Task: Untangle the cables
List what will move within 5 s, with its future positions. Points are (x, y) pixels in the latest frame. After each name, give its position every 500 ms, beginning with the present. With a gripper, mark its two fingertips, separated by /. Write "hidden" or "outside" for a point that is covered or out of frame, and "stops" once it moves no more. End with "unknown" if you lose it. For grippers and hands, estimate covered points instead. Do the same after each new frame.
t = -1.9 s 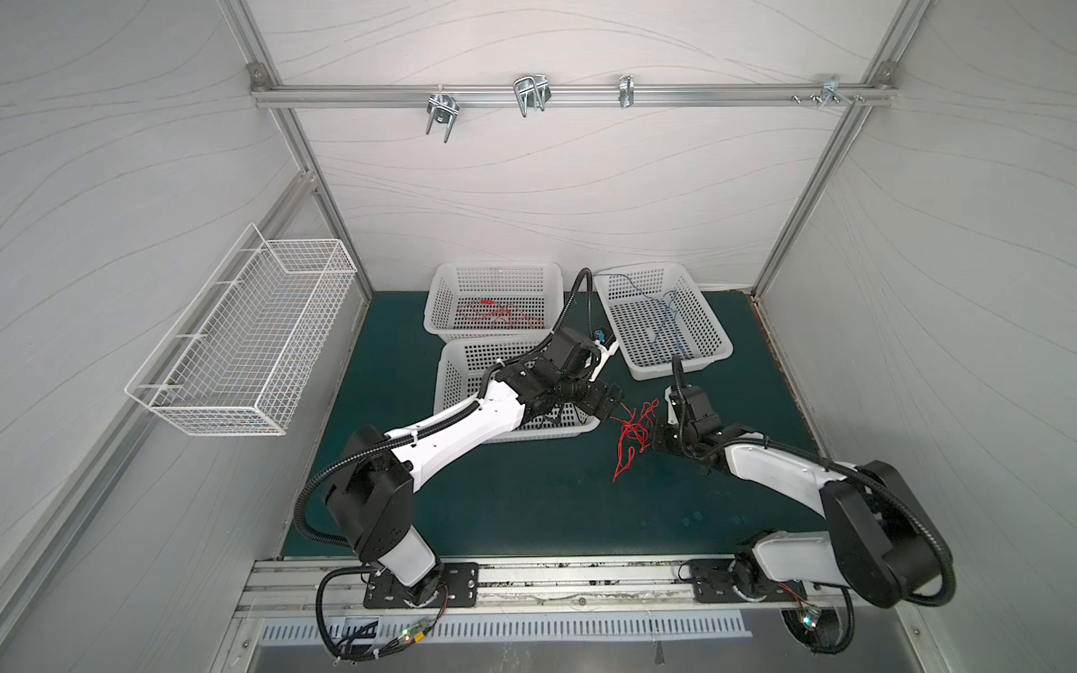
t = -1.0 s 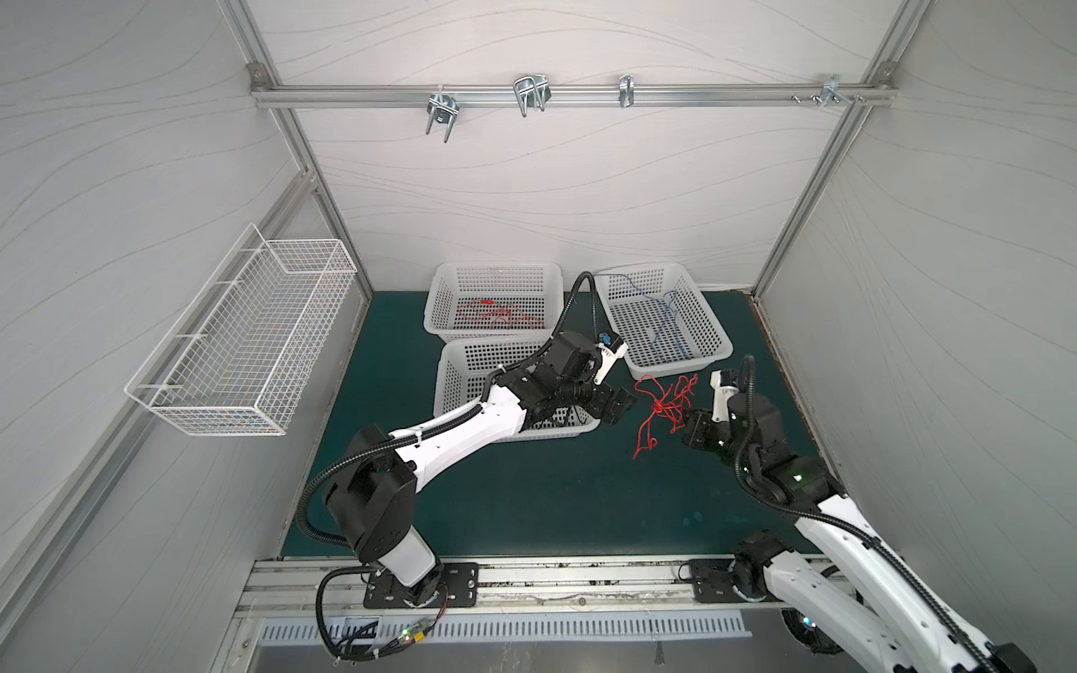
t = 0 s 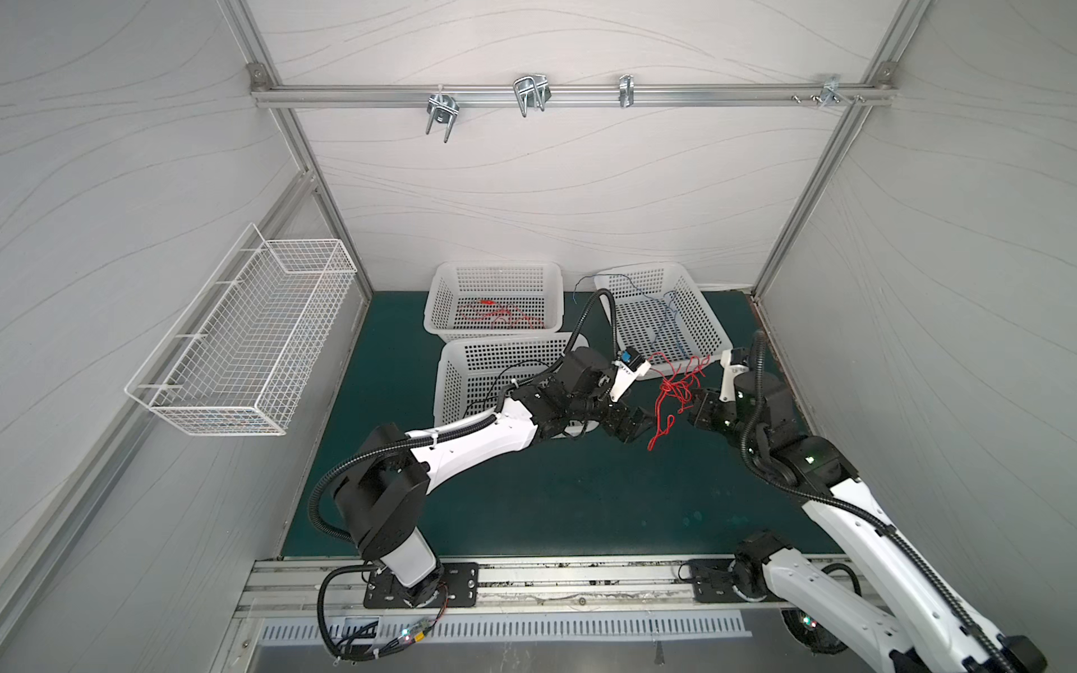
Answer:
red cable: (670, 405) (673, 403) (675, 400) (675, 390) (668, 387) (621, 374) (517, 326) (547, 322) (535, 314) (521, 310) (517, 310)
red cable: (682, 387) (688, 385) (688, 383) (689, 381) (697, 385) (720, 393) (727, 397) (713, 397) (699, 399) (697, 406) (696, 412)
left gripper: (643, 439)/(655, 424) (645, 444)/(658, 429) (652, 440)/(663, 428) (644, 420)/(650, 414) (617, 404)/(622, 399) (558, 372)/(563, 369) (504, 351)/(510, 349) (522, 338)/(529, 335) (515, 317)/(522, 315) (509, 313)/(519, 312) (496, 320)/(510, 317)
right gripper: (685, 414)/(687, 409) (690, 414)/(691, 409) (689, 413)/(690, 408) (691, 411)/(692, 406) (699, 413)/(700, 408) (723, 418)/(725, 413) (732, 421)/(733, 416) (722, 421)/(723, 416) (710, 423)/(711, 418) (707, 431)/(708, 426) (706, 439)/(708, 434)

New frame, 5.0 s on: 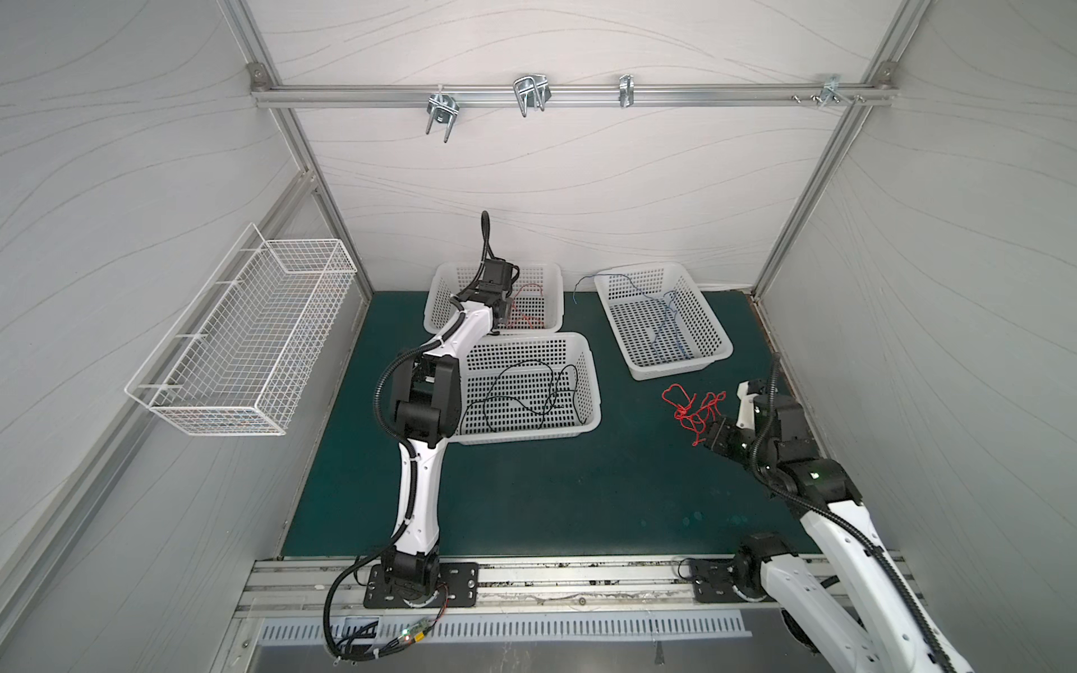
red cable: (697, 412) (687, 416) (675, 411) (664, 403) (655, 394) (656, 392) (655, 389) (627, 362) (590, 322) (550, 293) (524, 312)
left gripper: (496, 320)/(510, 316) (496, 325)/(513, 320) (553, 352)/(567, 340) (597, 388)/(610, 372) (620, 404)/(634, 389) (615, 393)/(623, 382) (606, 389)/(612, 382) (582, 368)/(587, 362) (550, 336)/(556, 332) (516, 311)/(522, 308) (496, 322)/(503, 321)
right gripper: (707, 439)/(708, 434) (700, 439)/(702, 434) (689, 432)/(690, 427) (679, 421)/(680, 416) (672, 409)/(674, 404) (676, 407)/(678, 402) (686, 410)/(688, 405) (691, 413)/(693, 402) stops

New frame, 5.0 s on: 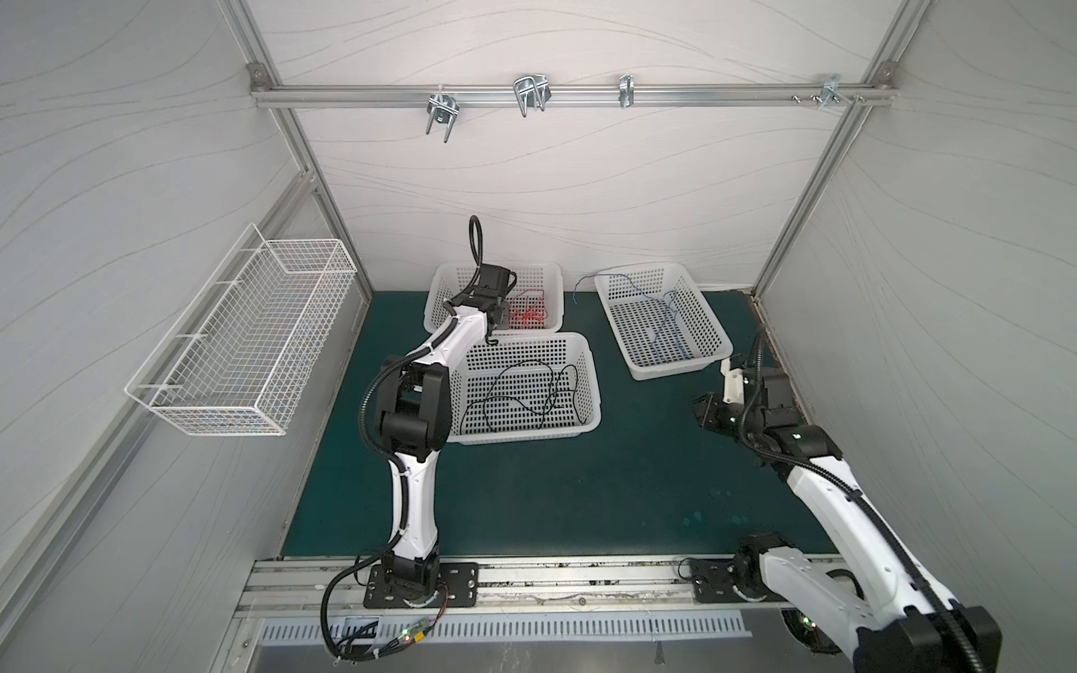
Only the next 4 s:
left gripper: (495, 323)/(501, 321) (489, 327)/(505, 324) (480, 343)/(499, 342) (470, 407)/(489, 406) (444, 415)/(465, 416) (440, 389)/(460, 386) (432, 380)/(453, 374) stops
right gripper: (695, 416)/(697, 400) (692, 415)/(694, 400) (687, 413)/(689, 398) (678, 414)/(681, 397) (686, 427)/(689, 407) (675, 416)/(677, 397) (677, 400)/(679, 382) stops

